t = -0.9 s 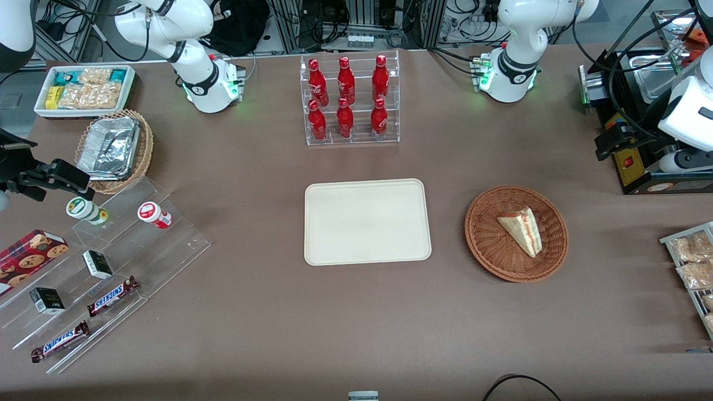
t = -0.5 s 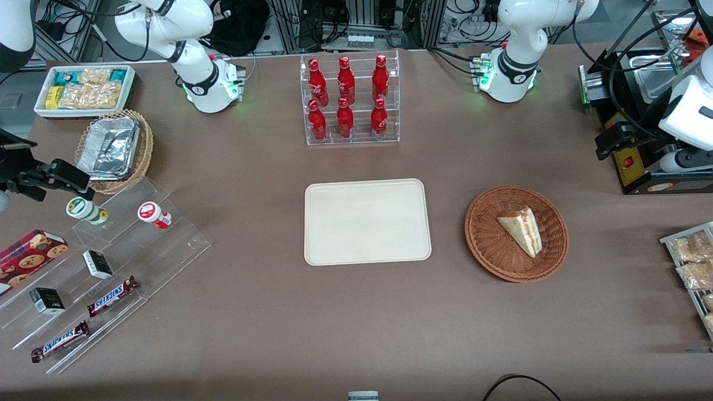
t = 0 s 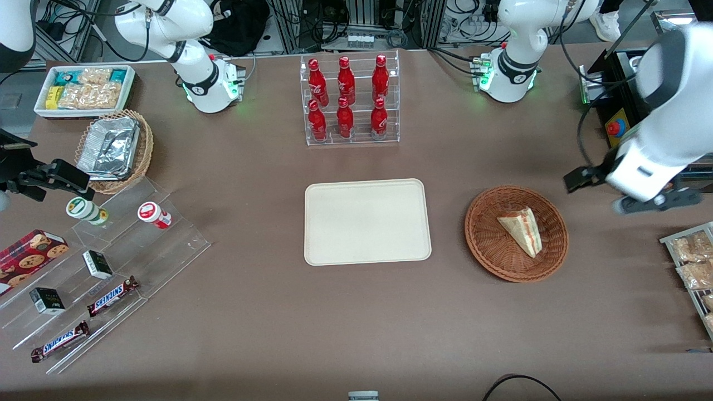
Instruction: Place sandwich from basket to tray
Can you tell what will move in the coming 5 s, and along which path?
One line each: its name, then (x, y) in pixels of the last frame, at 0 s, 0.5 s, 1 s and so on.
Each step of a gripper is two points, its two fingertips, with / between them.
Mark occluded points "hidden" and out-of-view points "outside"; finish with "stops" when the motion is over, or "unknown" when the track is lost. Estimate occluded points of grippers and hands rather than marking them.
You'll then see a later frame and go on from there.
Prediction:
triangular sandwich: (522, 231) (522, 231) (522, 231) (522, 231) (525, 230) (531, 229) (469, 217) (408, 208) (375, 211) (367, 213) (367, 213)
gripper: (570, 188)/(611, 182) (534, 213)/(566, 203) (521, 222)/(544, 206) (514, 225)/(537, 209) (515, 226)/(528, 216) (527, 220)/(533, 216) (478, 199)/(484, 197) (403, 186)/(408, 185) (370, 195)/(375, 195) (365, 200)/(370, 199) (356, 203)/(377, 201)

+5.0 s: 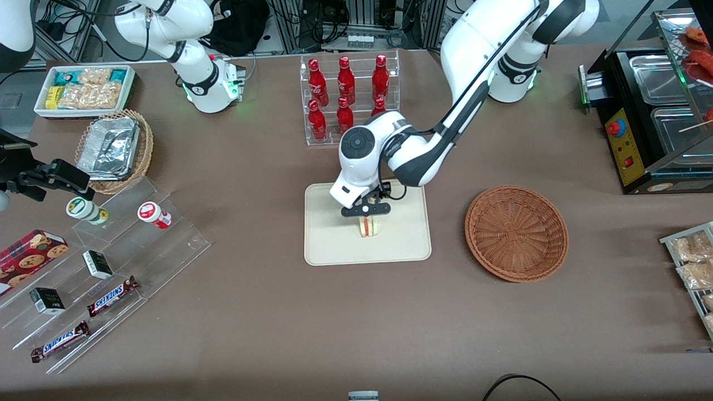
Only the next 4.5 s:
gripper: (355, 203)/(377, 200) (379, 195)/(412, 184) (464, 183)/(499, 160) (554, 159)/(596, 143) (582, 136)/(627, 128) (588, 132)/(635, 124) (599, 139)/(648, 132) (603, 149)/(650, 142) (607, 160)/(655, 152) unknown

